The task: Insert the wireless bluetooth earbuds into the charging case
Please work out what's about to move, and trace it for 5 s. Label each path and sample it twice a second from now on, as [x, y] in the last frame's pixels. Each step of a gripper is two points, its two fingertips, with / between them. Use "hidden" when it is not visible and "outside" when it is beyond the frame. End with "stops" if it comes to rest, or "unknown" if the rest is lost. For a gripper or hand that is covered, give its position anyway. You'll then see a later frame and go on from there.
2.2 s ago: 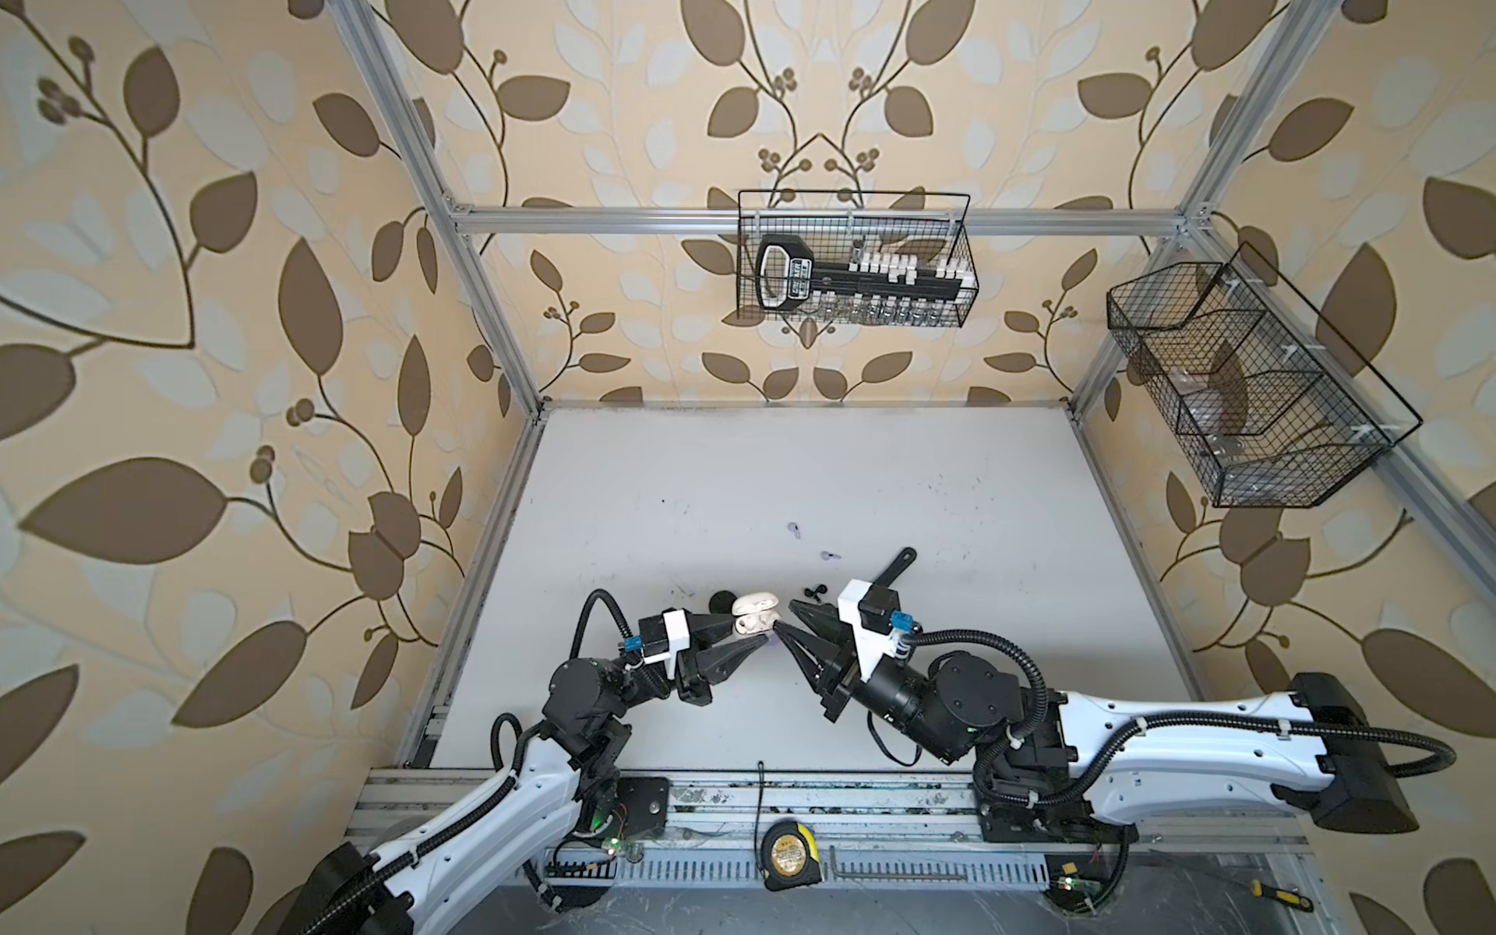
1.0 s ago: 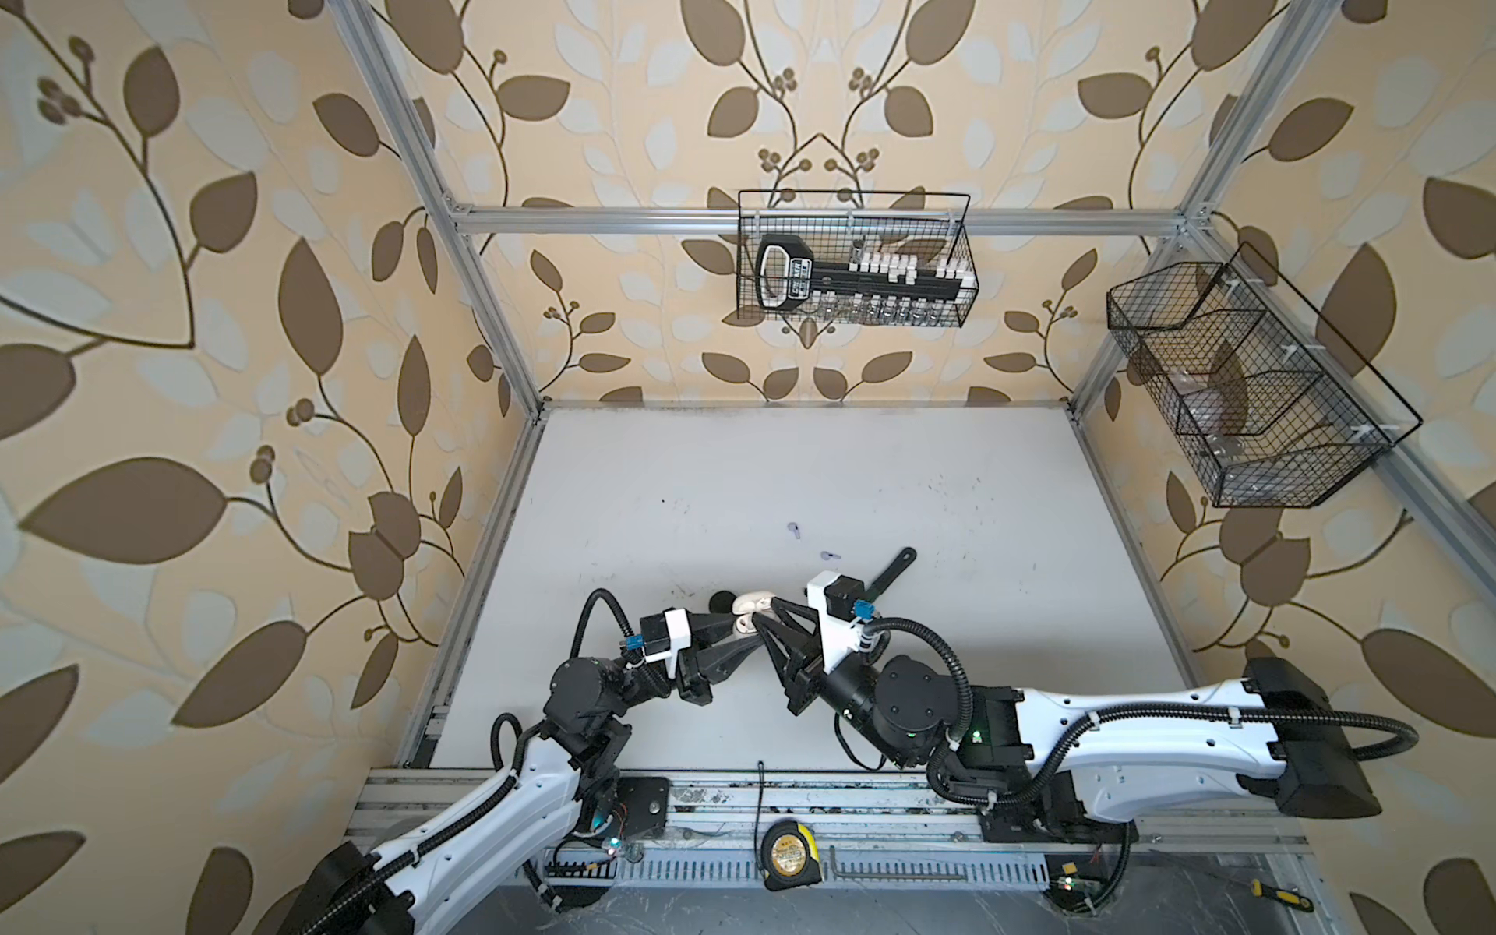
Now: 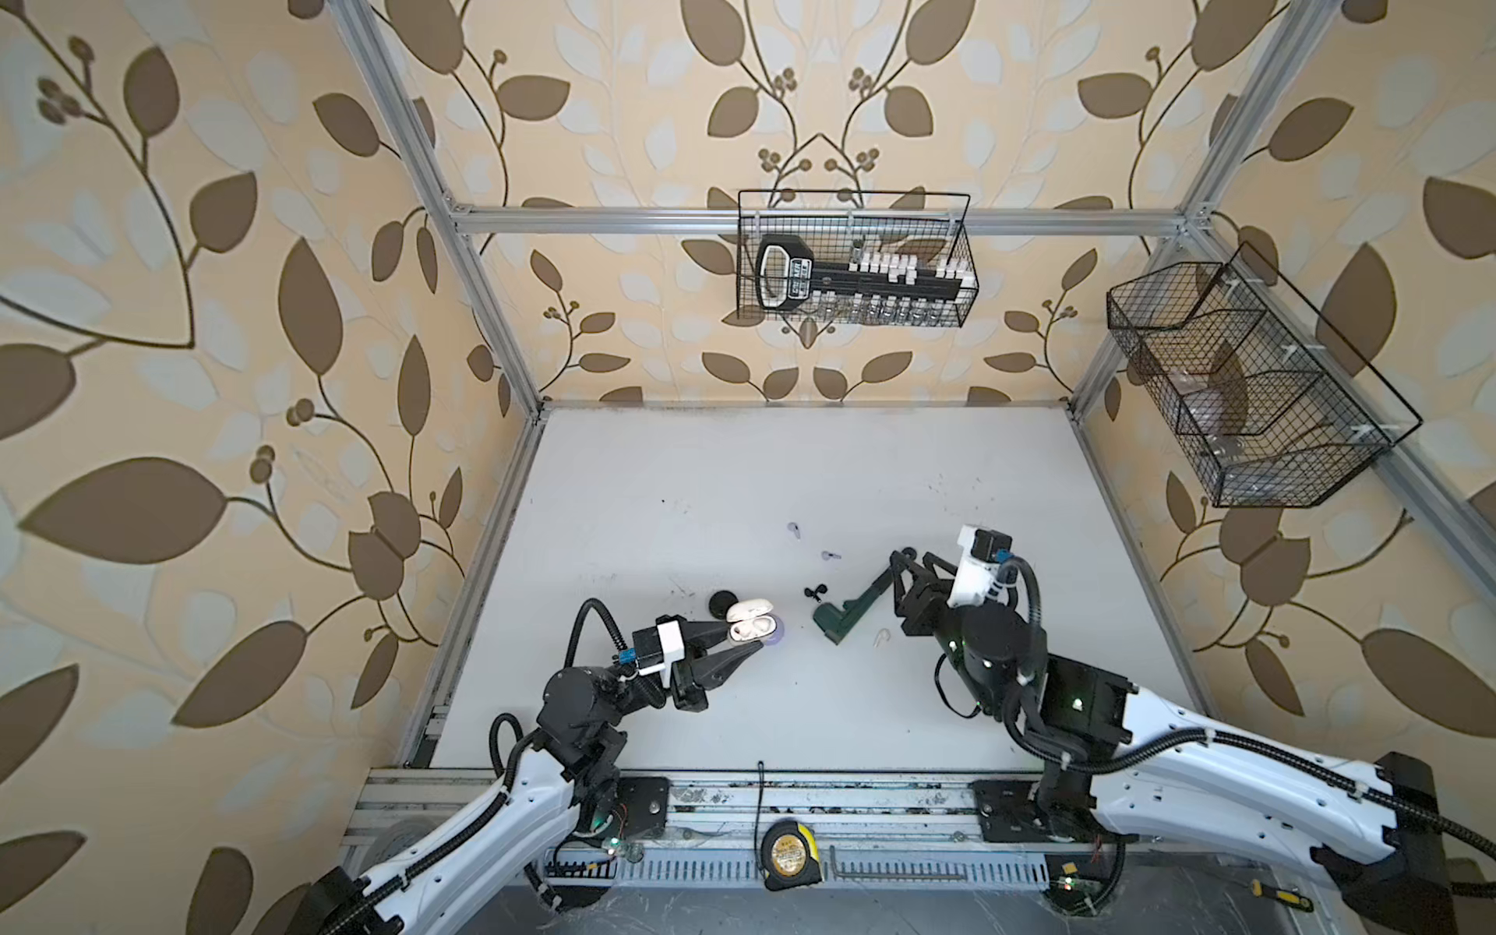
white earbud: [881, 633] [881, 633] hidden hidden hidden hidden hidden hidden hidden hidden [846, 577]
robot's right gripper: [892, 557]/[922, 559] [893, 617]/[920, 619] [873, 617]/[899, 617] [872, 636]/[898, 634] [867, 637]/[891, 635] [864, 636]/[883, 635] [866, 637]/[884, 636] [869, 637]/[883, 637] [878, 635]/[889, 635] [877, 589]/[888, 590] [851, 578]/[861, 575]

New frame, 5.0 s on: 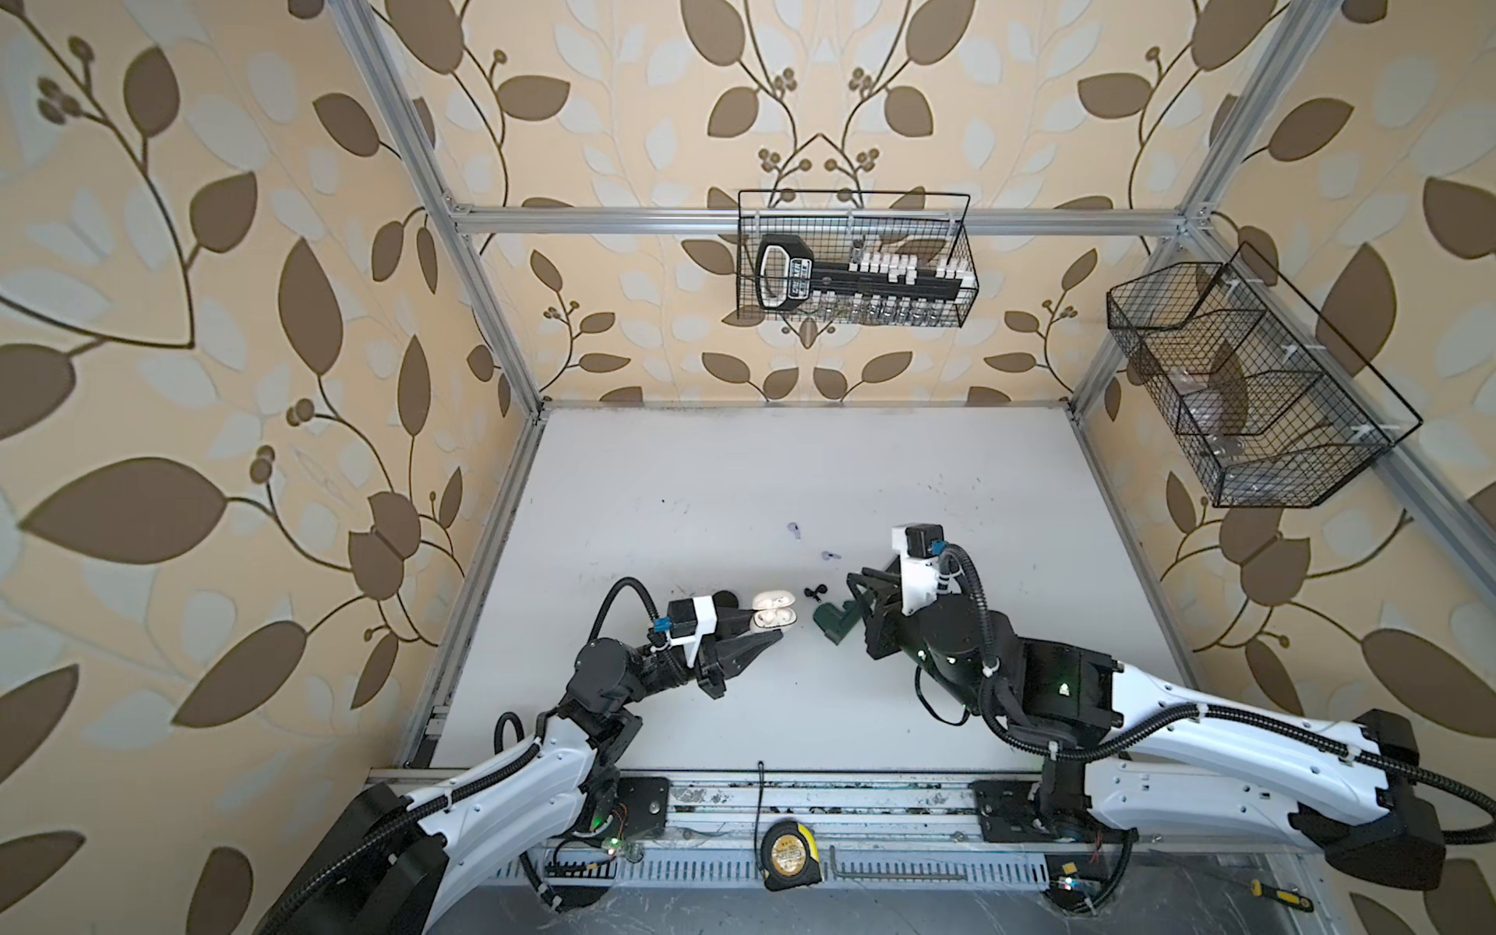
white earbud: [846, 577] [809, 587] [771, 596] [762, 596] [764, 594] [769, 594] [769, 595] [767, 597] stops
robot's right gripper: [851, 578]/[861, 575] [811, 589]/[821, 584] [768, 602]/[777, 596] [761, 602]/[769, 597] [763, 599]/[772, 594] [768, 599]/[776, 594] stops

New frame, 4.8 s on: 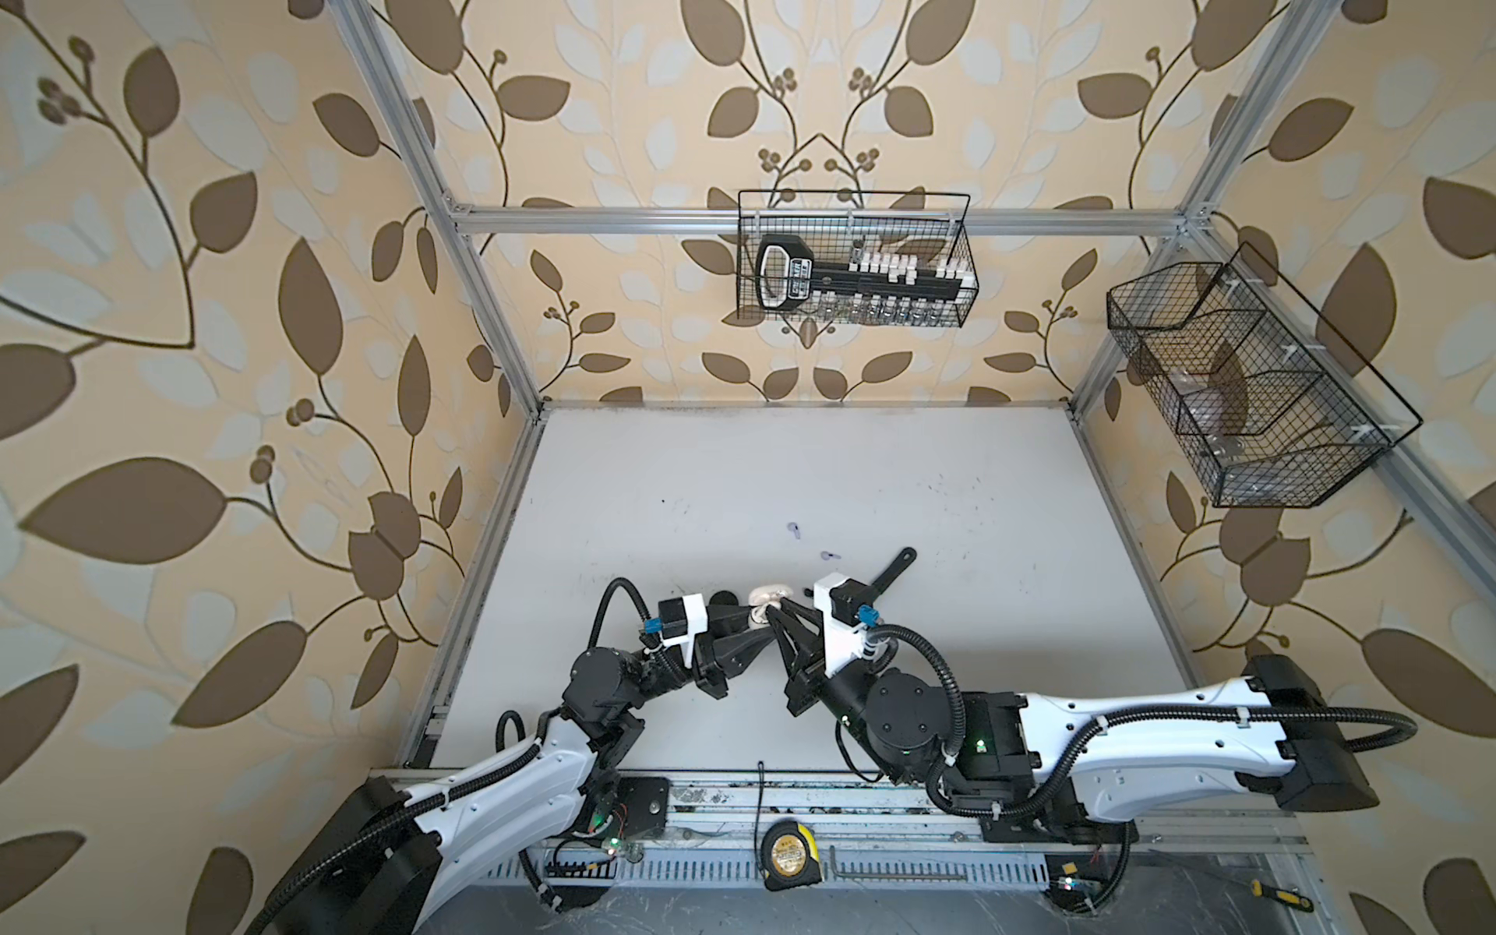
cream charging case: [769, 605] [767, 605] [768, 605] [769, 605] [775, 628] [785, 659] [786, 673] [783, 651] [753, 557] [709, 512] [699, 525]
white earbud: [760, 615] [758, 615] [759, 615] [760, 615] [765, 637] [776, 666] hidden hidden hidden hidden hidden
white earbud: [771, 605] [773, 608] [772, 610] [774, 613] [783, 636] [795, 666] hidden hidden hidden hidden hidden
robot's left gripper: [774, 609]/[779, 626] [772, 609]/[778, 627] [773, 610]/[779, 628] [774, 611]/[779, 628] [775, 626]/[780, 645] [785, 662]/[786, 682] [788, 666]/[788, 687] [787, 659]/[789, 679] [755, 562]/[766, 570] [708, 518]/[718, 515] [705, 534]/[713, 528]
robot's right gripper: [769, 610]/[779, 604] [773, 609]/[783, 603] [764, 609]/[775, 603] [755, 622]/[776, 608] [792, 617]/[819, 599] [835, 574]/[859, 563] [787, 624]/[808, 608] [784, 636]/[805, 618] [886, 566]/[919, 556] [897, 568]/[932, 562] [877, 577]/[914, 568]

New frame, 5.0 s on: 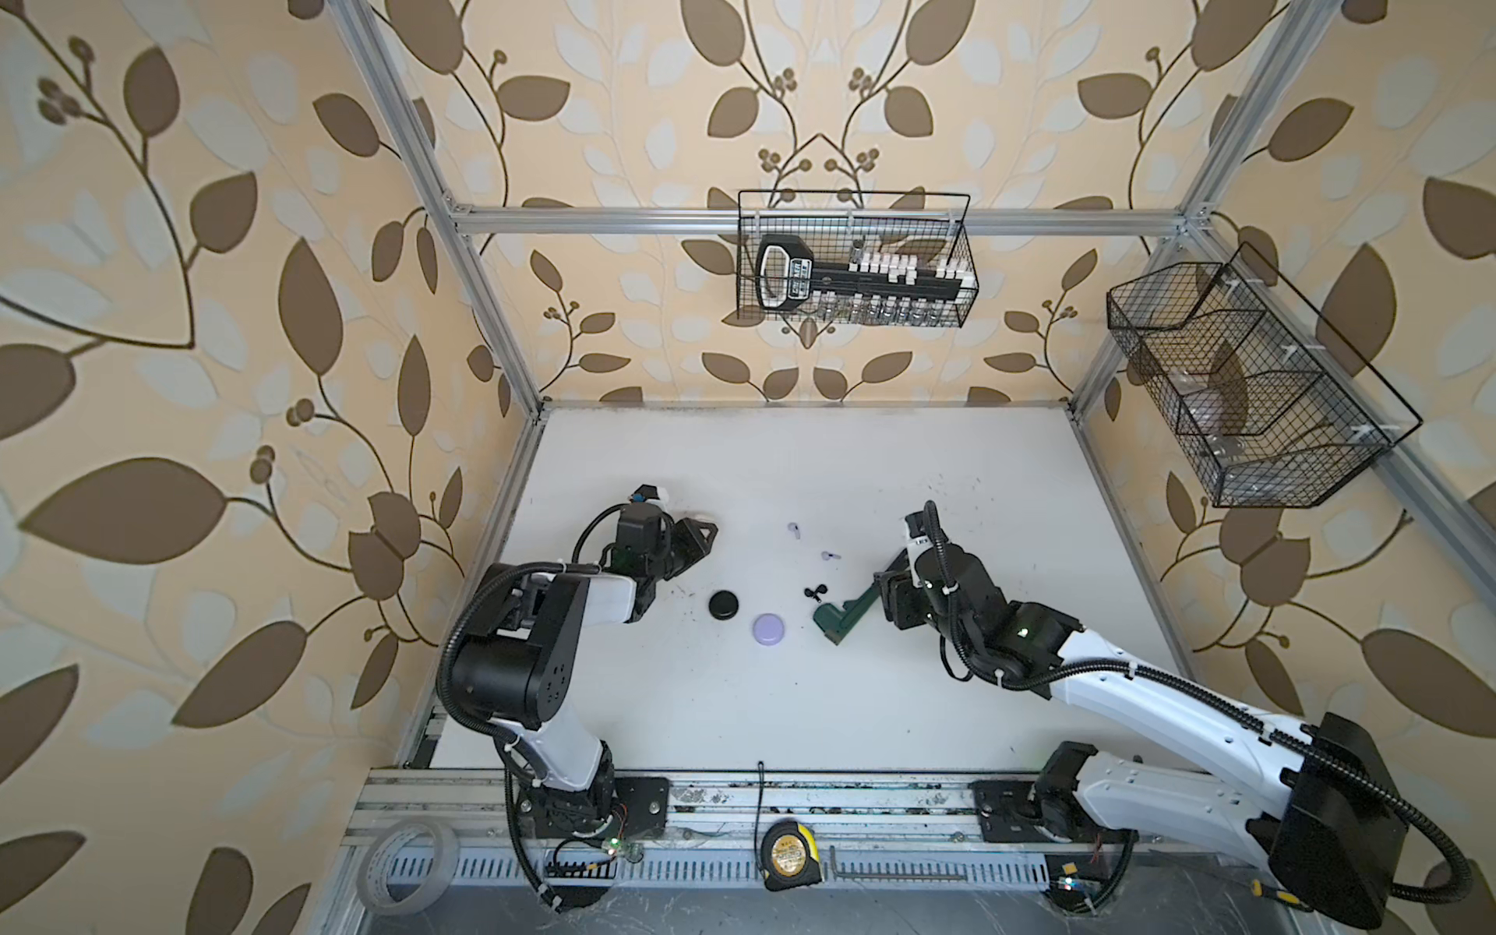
robot's left gripper: [706, 534]/[714, 528] [712, 539]/[720, 532] [703, 541]/[718, 528] [682, 546]/[715, 522] [635, 539]/[684, 526] [653, 542]/[699, 539] [651, 543]/[696, 540] [614, 550]/[665, 538] stops
robot's right gripper: [877, 577]/[913, 568] [871, 583]/[908, 573] [864, 586]/[905, 574] [845, 601]/[892, 580] [765, 644]/[807, 609] [753, 636]/[784, 602] [747, 647]/[773, 612] [716, 624]/[742, 591] [704, 627]/[728, 594] [704, 643]/[723, 613] [704, 665]/[722, 634]

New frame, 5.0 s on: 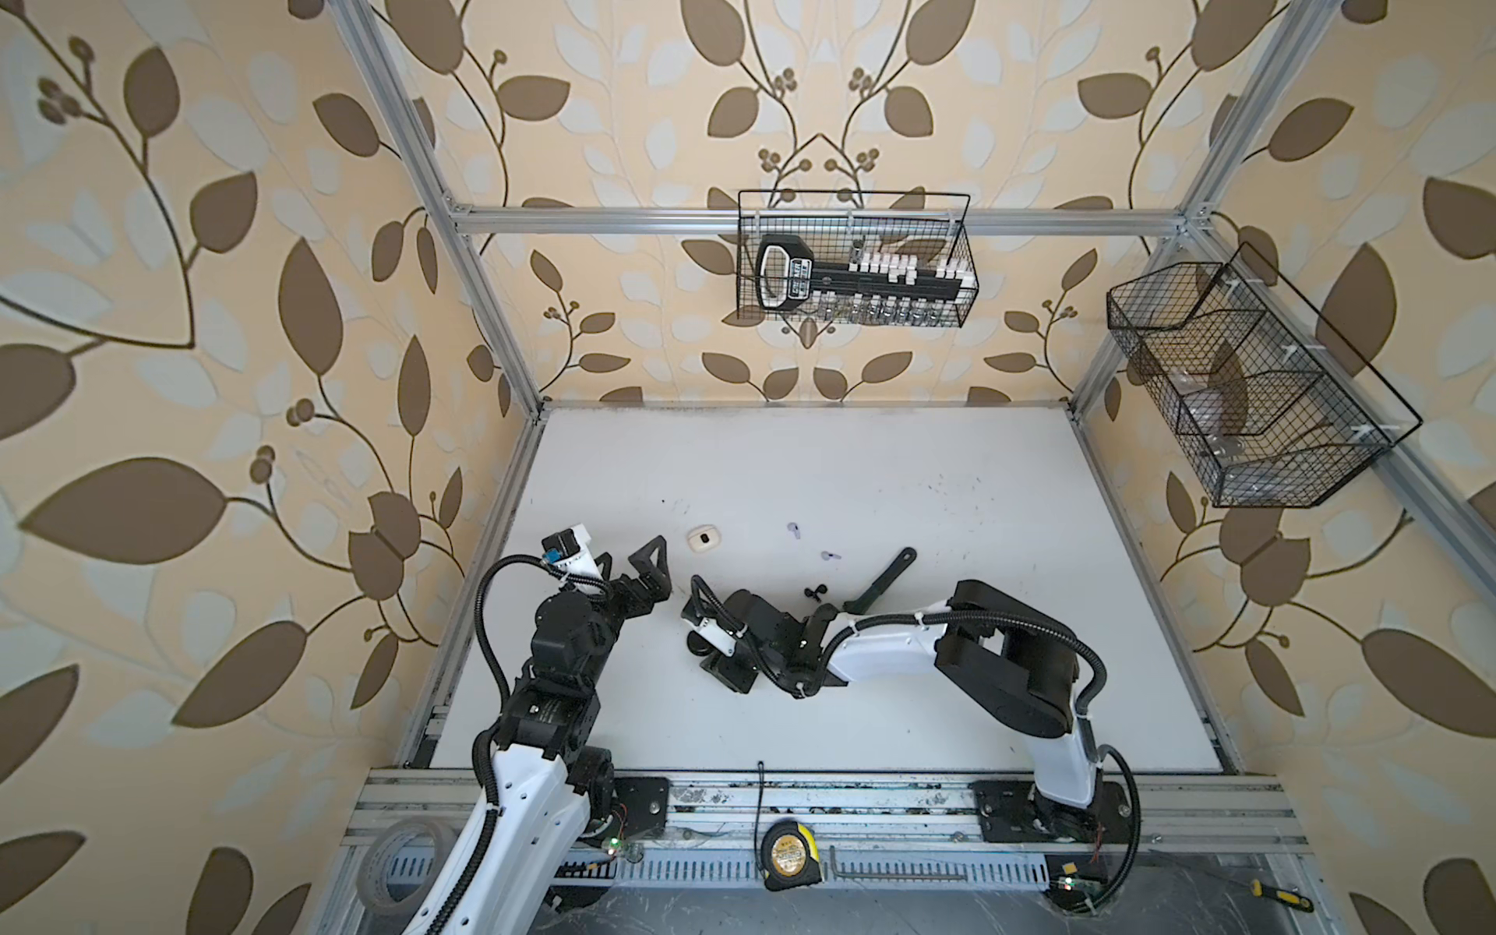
robot's left gripper: [610, 555]/[661, 541] [609, 555]/[660, 540] [600, 556]/[652, 539] [598, 557]/[650, 540] [651, 547]/[691, 553] [697, 552]/[722, 582] [758, 589]/[774, 626] [762, 597]/[773, 622] [767, 600]/[776, 619] [773, 607]/[779, 623] [779, 611]/[785, 626]
robot's right gripper: [705, 664]/[721, 635] [693, 660]/[714, 627] [688, 652]/[706, 625] [693, 650]/[709, 627] [743, 581]/[762, 558] [769, 590]/[786, 561] [777, 598]/[793, 568] [767, 623]/[779, 592] stops

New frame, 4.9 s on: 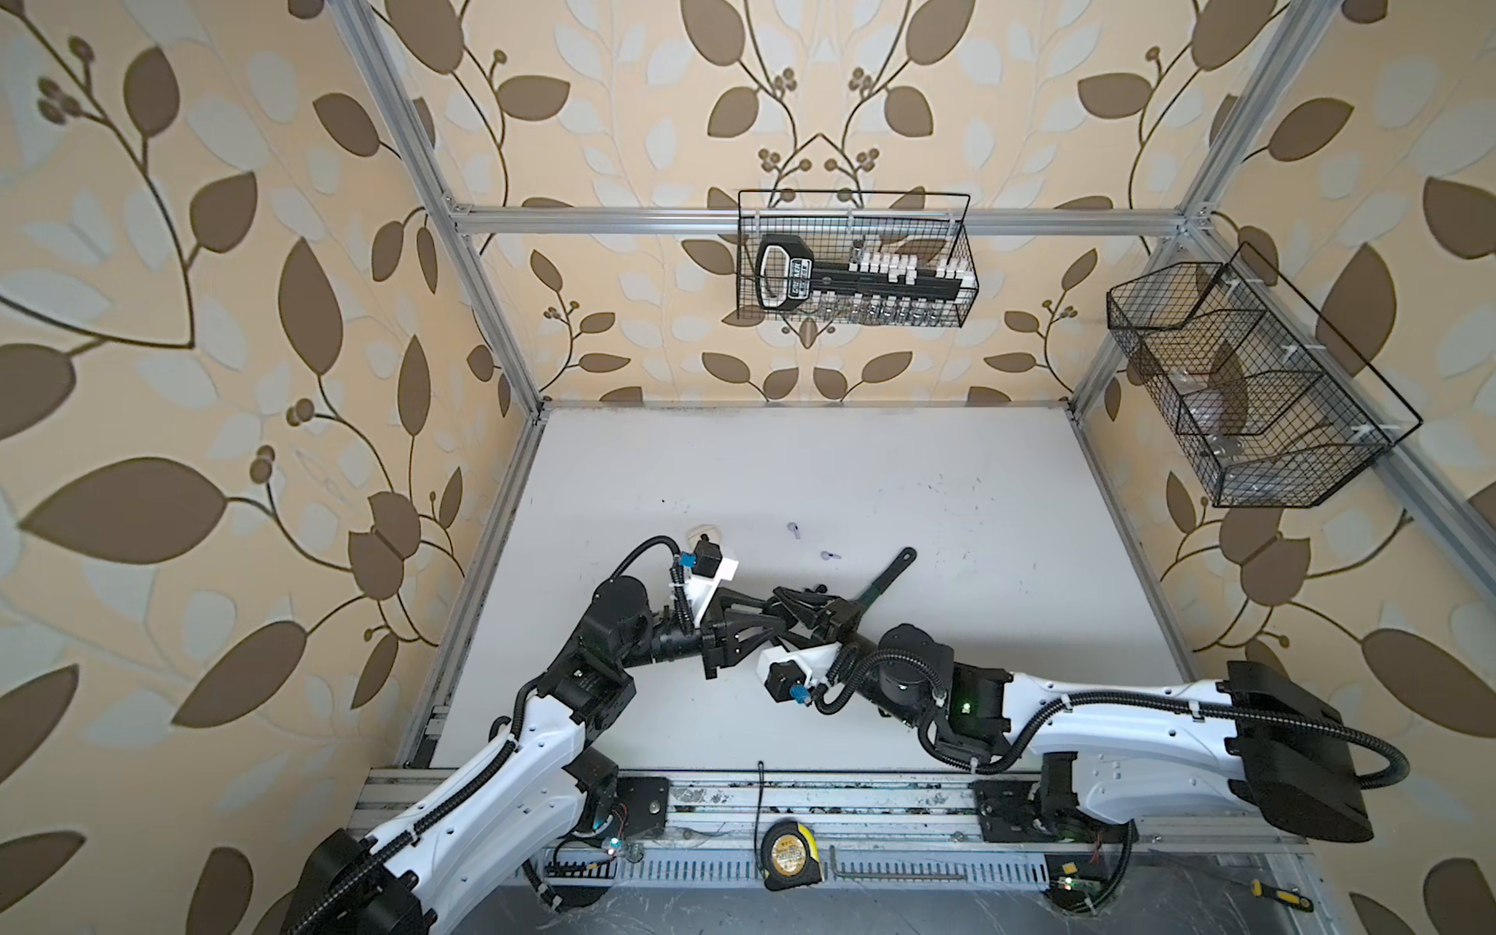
black charging case: [783, 608] [784, 609] [780, 617] [772, 631] [774, 637] [776, 643] [778, 638] [774, 636] [777, 632] [774, 616] [752, 582]
robot's left gripper: [778, 611]/[784, 625] [784, 612]/[788, 623] [778, 608]/[782, 622] [773, 629]/[777, 645] [775, 636]/[778, 652] [776, 640]/[778, 658] [776, 644]/[779, 661] [773, 641]/[776, 658] [777, 642]/[780, 658] [771, 622]/[776, 636] [750, 586]/[757, 598]
robot's right gripper: [766, 626]/[775, 595] [768, 626]/[776, 596] [776, 633]/[792, 588] [791, 672]/[812, 613] [776, 667]/[795, 613] [776, 652]/[795, 606] [786, 629]/[808, 588] [783, 624]/[808, 581] [812, 595]/[846, 551] [858, 515]/[903, 496] [822, 560]/[852, 546]

